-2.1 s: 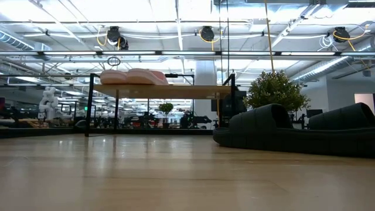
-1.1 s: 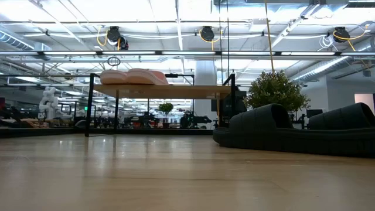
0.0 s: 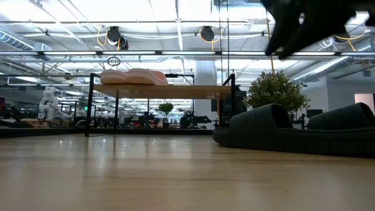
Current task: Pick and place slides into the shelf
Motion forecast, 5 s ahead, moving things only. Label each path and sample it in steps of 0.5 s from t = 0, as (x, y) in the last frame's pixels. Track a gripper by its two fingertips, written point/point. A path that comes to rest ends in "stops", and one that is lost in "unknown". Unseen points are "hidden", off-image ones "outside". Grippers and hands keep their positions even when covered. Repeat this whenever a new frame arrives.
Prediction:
black slide sandal: (296, 134) (296, 134) (296, 134) (292, 134) (291, 133) (279, 113) (242, 54) (207, 10) (195, 20) (193, 18) (190, 7)
robot's right gripper: (281, 59)/(270, 56) (296, 99)/(284, 94) (283, 105)/(273, 100) (281, 114)/(272, 109) (270, 111)/(262, 106) (259, 118)/(259, 118) (231, 46)/(231, 46) outside (202, 16)/(202, 16) (193, 2)/(193, 2) outside

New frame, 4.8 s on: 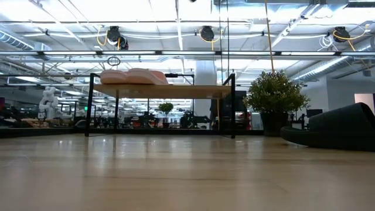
black slide sandal: (193, 1) (186, 16) (179, 31) (180, 53) (185, 66) (186, 74) stops
robot's right gripper: outside (196, 2)/(196, 2) (188, 22)/(188, 22) (188, 45)/(188, 45) (192, 56)/(192, 56) (192, 66)/(192, 66) (190, 68)/(190, 68) (190, 67)/(190, 67) (191, 66)/(191, 66) (191, 67)/(191, 67) (193, 68)/(193, 68)

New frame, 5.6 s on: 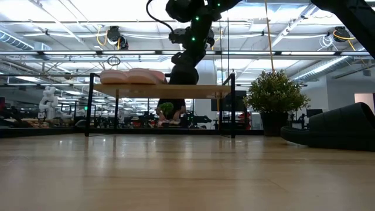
robot's right gripper: (191, 68)/(191, 68) (190, 70)/(190, 70) (188, 71)/(191, 69) (190, 71)/(193, 68) (190, 71)/(193, 68) (187, 71)/(190, 68) (189, 72)/(193, 70) (186, 74)/(190, 71) (184, 73)/(188, 71) (181, 62)/(186, 61) (202, 72)/(206, 71)

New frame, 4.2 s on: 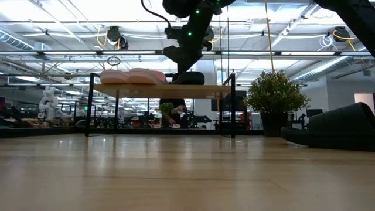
robot's right gripper: (182, 72)/(186, 70) (194, 62)/(198, 62) (206, 75)/(210, 74) (206, 69)/(209, 69) (210, 68)/(214, 68) (209, 75)/(213, 75) (209, 77)/(213, 77) (205, 79)/(209, 80) (201, 78)/(206, 79) (203, 79)/(206, 79) (203, 76)/(207, 76)

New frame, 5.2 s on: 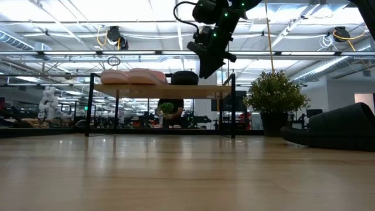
robot's right gripper: (202, 75)/(205, 75) (202, 74)/(205, 74) (201, 74)/(204, 74) (199, 74)/(202, 74) (196, 72)/(199, 73) (200, 72)/(204, 72) (211, 46)/(214, 49) outside/(279, 3) (365, 20)/(354, 27) outside outside/(369, 94)

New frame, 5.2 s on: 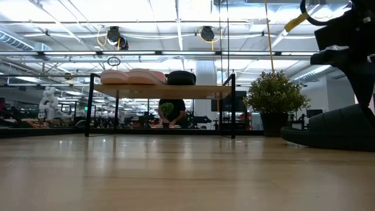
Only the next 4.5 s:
black slide sandal: (343, 130) (335, 131) (332, 131) (326, 131) (322, 131) (321, 131) (320, 131) (319, 129) (297, 101) (245, 38)
robot's right gripper: outside/(367, 100) (358, 106)/(347, 104) (342, 105)/(333, 103) (331, 110)/(323, 107) (316, 105)/(309, 102) (313, 105)/(306, 102) (311, 111)/(304, 107) (299, 114)/(296, 110) (288, 98)/(288, 98) (239, 12)/(239, 11)

